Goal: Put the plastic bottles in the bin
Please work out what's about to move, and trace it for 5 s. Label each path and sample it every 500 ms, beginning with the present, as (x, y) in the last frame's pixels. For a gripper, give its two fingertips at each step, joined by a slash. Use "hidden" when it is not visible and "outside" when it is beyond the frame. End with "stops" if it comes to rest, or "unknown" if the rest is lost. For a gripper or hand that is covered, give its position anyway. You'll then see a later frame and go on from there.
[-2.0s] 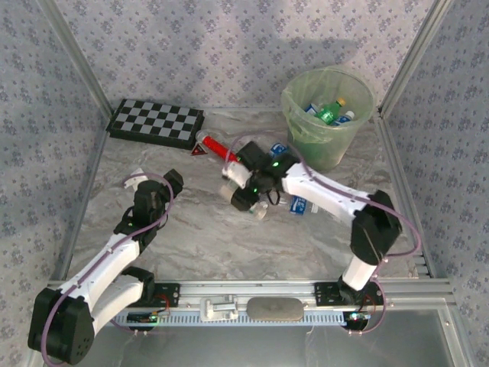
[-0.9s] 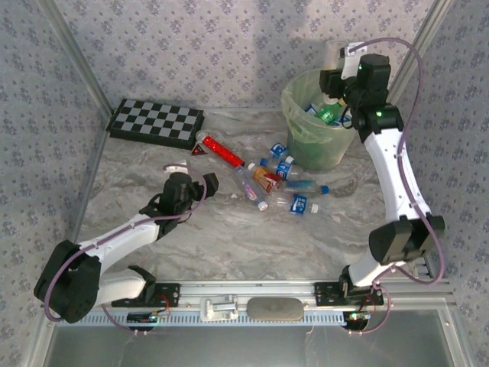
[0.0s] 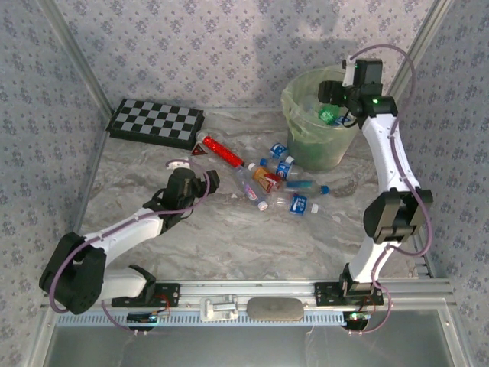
blue-label bottle with white cap: (295, 204) (295, 204) (295, 204) (294, 208) (293, 211) (290, 215) (287, 218) (284, 216) (287, 182) (300, 115) (335, 81)
robot's left gripper: (188, 180)/(212, 174) (190, 181)/(214, 175) (192, 179)/(216, 172) (195, 178)/(219, 172) (197, 177)/(221, 171) (198, 178)/(222, 172) (198, 178)/(222, 172) (198, 178)/(222, 172) (198, 178)/(222, 172) (197, 178)/(221, 172) (194, 180)/(218, 174)
robot's right gripper: (324, 89)/(348, 91) (304, 110)/(329, 106) (263, 180)/(287, 171) (275, 203)/(299, 192) (276, 212)/(300, 200) (275, 219)/(297, 207) (276, 222)/(292, 212) (274, 218)/(287, 210) (271, 190)/(283, 184) (290, 117)/(304, 113) (328, 75)/(344, 73)

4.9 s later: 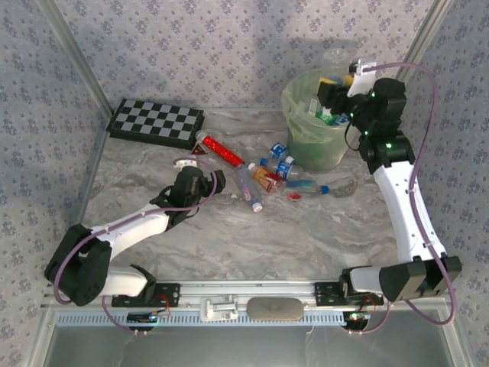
blue-label bottle with white cap: (334, 81) (342, 80) (338, 96) (332, 106) (329, 110) stops
clear bottle with pink label: (248, 188) (248, 188) (248, 188) (248, 188) (248, 188) (248, 188) (248, 188) (241, 188) (241, 183) (243, 177) (248, 174)
robot's left gripper: (194, 180)/(219, 174) (192, 180)/(217, 174) (192, 180)/(217, 174) (192, 180)/(217, 174) (202, 181)/(226, 176) (225, 188)/(250, 186) (237, 194)/(262, 193) (234, 195)/(251, 195) (231, 196)/(244, 196) (234, 185)/(246, 186) (243, 183)/(255, 186)
robot's right gripper: (323, 81)/(339, 79) (333, 78)/(348, 79) (330, 90)/(347, 93) (330, 81)/(358, 88) (321, 111)/(349, 115) (310, 153)/(335, 159) (307, 157)/(331, 163) (306, 158)/(330, 164) (298, 163)/(321, 169) (275, 159)/(296, 164) (252, 160)/(269, 162)

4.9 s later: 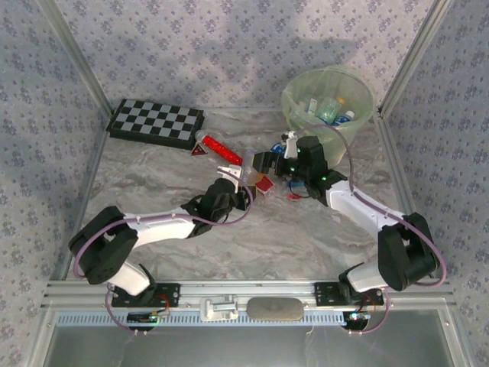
clear bottle with pink label: (247, 174) (251, 174) (254, 173) (276, 161) (312, 111) (337, 90) (340, 98) (342, 107) hidden hidden hidden
robot's left gripper: (241, 184)/(253, 186) (247, 182)/(258, 186) (247, 182)/(261, 186) (217, 174)/(239, 174) (193, 179)/(216, 173) (194, 181)/(218, 173) (194, 182)/(217, 175) (195, 183)/(218, 176) (195, 183)/(218, 176) (191, 184)/(215, 176) (176, 183)/(199, 172)
robot's right gripper: (253, 159)/(271, 161) (249, 161)/(263, 164) (250, 161)/(258, 163) (270, 146)/(280, 147) (306, 92)/(320, 90) (339, 66)/(355, 66) (333, 81)/(346, 84) (324, 86)/(343, 91) (341, 75)/(368, 80) (297, 109)/(321, 108) (252, 171)/(271, 163)

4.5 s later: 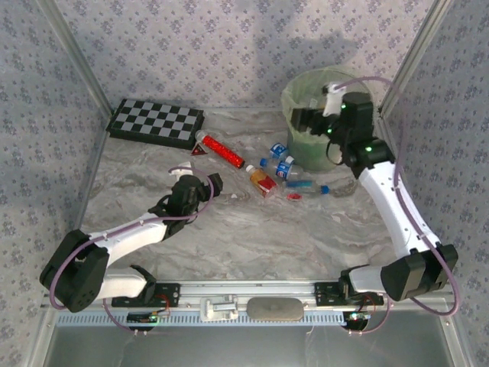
orange drink bottle: (262, 181) (262, 181) (262, 181) (263, 175) (267, 147) (271, 118) (290, 91) (324, 78) (320, 91) (312, 104) (312, 105)
robot's left gripper: (191, 184)/(215, 176) (176, 183)/(199, 172) (161, 190)/(183, 175) (160, 192)/(181, 178) (159, 193)/(180, 178) (161, 193)/(182, 178) (174, 190)/(195, 178) (184, 186)/(206, 176) (184, 185)/(206, 176) (187, 186)/(209, 177) (190, 182)/(212, 174)
robot's right gripper: (296, 110)/(320, 109) (251, 172)/(271, 164) (245, 188)/(266, 174) (253, 192)/(269, 180) (254, 191)/(265, 183) (243, 155)/(254, 148) (287, 94)/(302, 91) (321, 81)/(335, 81) (316, 85)/(335, 87) (332, 81)/(359, 82) (349, 94)/(375, 99)

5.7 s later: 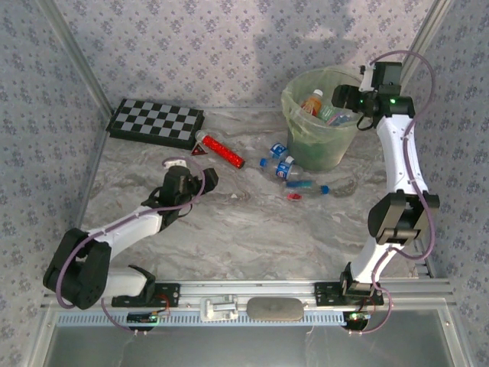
teal-label bottle with blue cap: (305, 187) (305, 187) (305, 187) (305, 190) (305, 192) (309, 187) (313, 181) (328, 162) (337, 108) (338, 83) (336, 98)
robot's left gripper: (190, 181)/(212, 173) (187, 180)/(210, 172) (186, 184)/(209, 176) (183, 189)/(206, 180) (179, 191)/(202, 181) (178, 191)/(201, 182) (178, 192)/(201, 182) (177, 190)/(199, 180) (179, 183)/(201, 173) (194, 177)/(216, 172) (222, 173)/(242, 179)
robot's right gripper: (338, 96)/(361, 101) (334, 128)/(359, 133) (308, 183)/(328, 196) (299, 180)/(315, 199) (302, 182)/(313, 202) (305, 187)/(312, 203) (306, 185)/(314, 197) (326, 155)/(340, 163) (351, 76)/(370, 80) (328, 75)/(342, 79) (336, 91)/(349, 99)

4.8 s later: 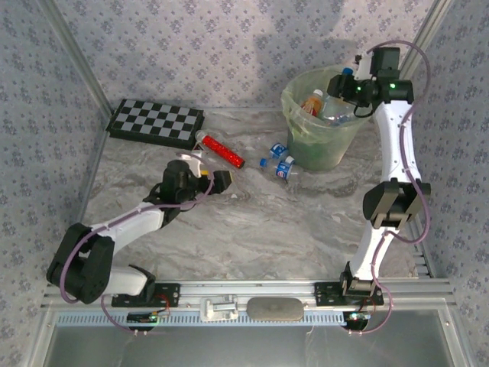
teal-label bottle with blue cap: (336, 96) (335, 100) (333, 104) stops
Pepsi bottle with blue cap: (282, 169) (282, 169) (282, 169) (282, 169) (282, 169) (281, 170) (276, 170) (273, 163) (277, 130) (282, 97) (323, 67)
robot's left gripper: (209, 173)/(229, 173) (227, 177)/(247, 186) (224, 176)/(245, 184) (211, 178)/(234, 184) (198, 182)/(221, 186) (198, 182)/(221, 186) (198, 183)/(221, 186) (198, 183)/(221, 186) (198, 181)/(221, 184) (208, 175)/(232, 181) (213, 175)/(237, 183)
robot's right gripper: (331, 88)/(345, 94) (334, 90)/(350, 100) (326, 84)/(349, 90) (256, 149)/(277, 138) (262, 179)/(278, 164) (275, 179)/(288, 161) (276, 182)/(286, 165) (272, 183)/(279, 172) (259, 161)/(268, 151) (278, 106)/(290, 99) (314, 74)/(329, 73)

